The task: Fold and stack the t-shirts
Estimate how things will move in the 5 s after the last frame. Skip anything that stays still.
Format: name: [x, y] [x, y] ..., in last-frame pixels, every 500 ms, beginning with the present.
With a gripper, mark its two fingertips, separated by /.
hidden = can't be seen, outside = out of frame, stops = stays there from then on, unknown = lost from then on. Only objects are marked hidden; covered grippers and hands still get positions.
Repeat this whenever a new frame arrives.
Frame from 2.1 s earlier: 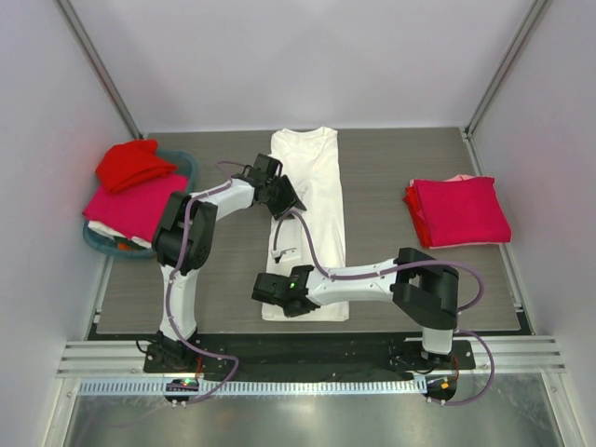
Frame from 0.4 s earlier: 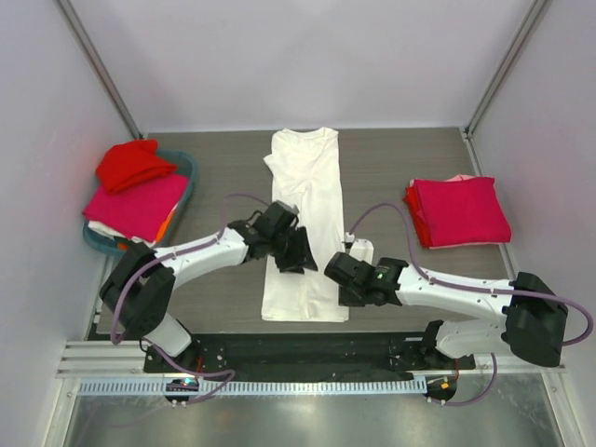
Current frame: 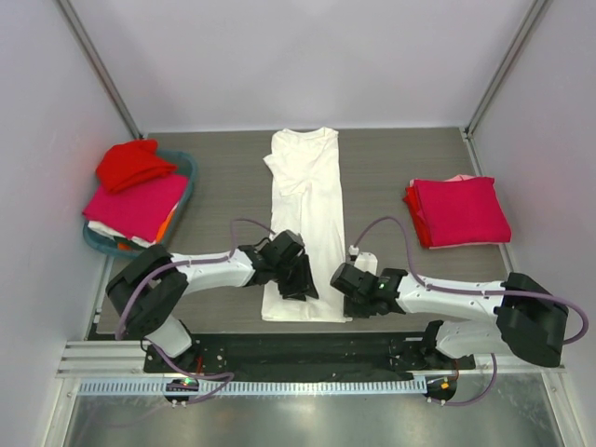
white t-shirt: [306, 226] [306, 226] [306, 226] [306, 226] [306, 226] [306, 224] [308, 209] [308, 196] [307, 190] stops
robot's left gripper: [307, 298]/[317, 296] [309, 303]/[320, 300] [303, 293]/[320, 289] [260, 306]/[276, 299] [261, 313]/[270, 308] [273, 308]/[273, 308] [271, 253]/[271, 253] [269, 209]/[269, 209] [272, 192]/[272, 192] [274, 181]/[274, 181] [265, 206]/[275, 191]
robot's right gripper: [347, 312]/[348, 312] [353, 314]/[355, 315] [348, 308]/[363, 311] [341, 310]/[352, 313] [342, 317]/[345, 318] [346, 311]/[347, 311] [349, 252]/[350, 253] [350, 209]/[350, 209] [343, 193]/[344, 193] [343, 183]/[344, 183] [341, 191]/[360, 200]

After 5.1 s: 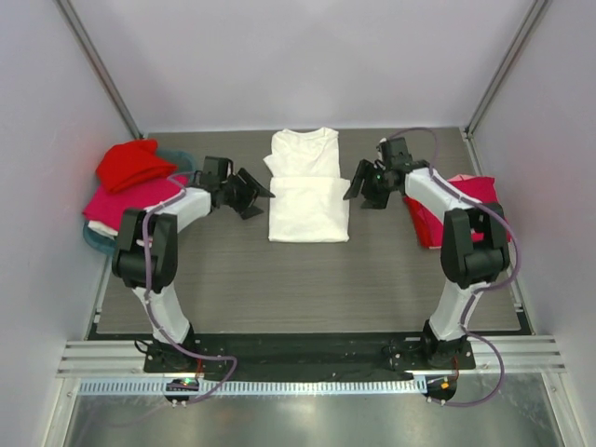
white t-shirt: [307, 187] [307, 187] [307, 187] [307, 187] [307, 192] [309, 220] [312, 228] [312, 226] [312, 222] [312, 216] [311, 211]
robot's left gripper: [264, 210]/[274, 196] [262, 244]/[272, 234] [266, 247]/[275, 239] [271, 242]/[275, 238] [271, 244]/[271, 244] [268, 268]/[268, 268] [268, 266]/[268, 266] [269, 233]/[270, 233] [270, 209]/[270, 209] [272, 191]/[272, 191] [265, 184]/[277, 166]
robot's right gripper: [344, 199]/[361, 206] [341, 239]/[353, 245] [343, 240]/[345, 242] [344, 242]/[344, 242] [344, 239]/[345, 239] [359, 255]/[359, 255] [364, 251]/[364, 251] [361, 223]/[362, 223] [357, 202]/[357, 202] [353, 184]/[353, 184] [339, 170]/[358, 180]

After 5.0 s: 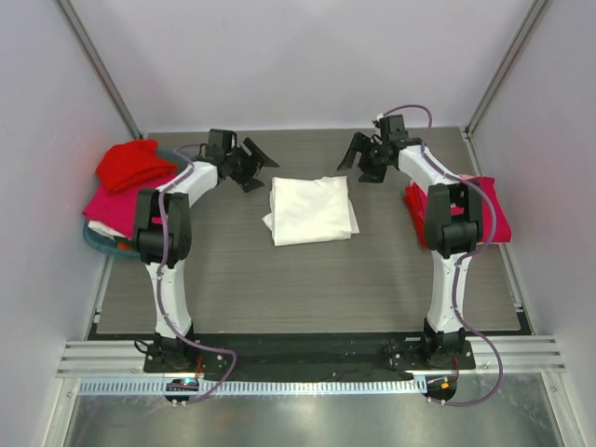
white t-shirt: [311, 210] [311, 210] [311, 210] [310, 208] [324, 202] [383, 196] [445, 209] [477, 216] [486, 214] [484, 209] [477, 205]
robot's left gripper: [265, 183]/[277, 166] [259, 197]/[274, 184] [269, 194]/[278, 186] [281, 185]/[281, 184] [286, 185]/[286, 184] [341, 177]/[341, 177] [425, 192]/[425, 192] [453, 206]/[454, 206] [456, 193]/[456, 193] [456, 179]/[457, 179] [445, 179]/[446, 179]
robot's right gripper: [339, 170]/[359, 180] [341, 186]/[356, 194] [333, 183]/[345, 189] [334, 184]/[335, 184] [346, 175]/[346, 176] [415, 161]/[416, 161] [496, 183]/[496, 185] [533, 192]/[534, 193] [536, 189]/[537, 190] [536, 186]/[536, 187] [521, 175]/[521, 176]

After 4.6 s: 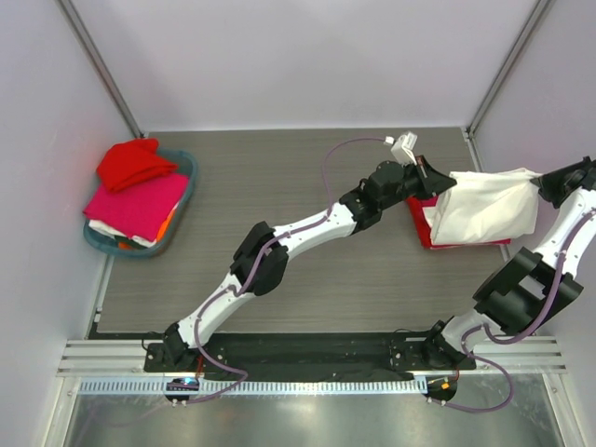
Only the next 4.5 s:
white t-shirt: [483, 208] [476, 204] [464, 202] stops
robot's left gripper: [453, 180]/[453, 180] [443, 176]/[443, 176] [411, 179]/[416, 177] [394, 178]/[408, 173] [379, 166]/[392, 162] [375, 173]/[387, 170] [338, 180]/[350, 177] [261, 217]/[280, 214] [226, 260]/[255, 260] [226, 256]/[255, 258]
robot's right gripper: [534, 185]/[535, 186] [515, 172]/[515, 173] [490, 163]/[498, 174] [487, 168]/[502, 181] [508, 176]/[508, 177] [495, 193]/[495, 193] [483, 169]/[483, 170] [403, 204]/[412, 206] [378, 240]/[406, 246] [373, 239]/[400, 243]

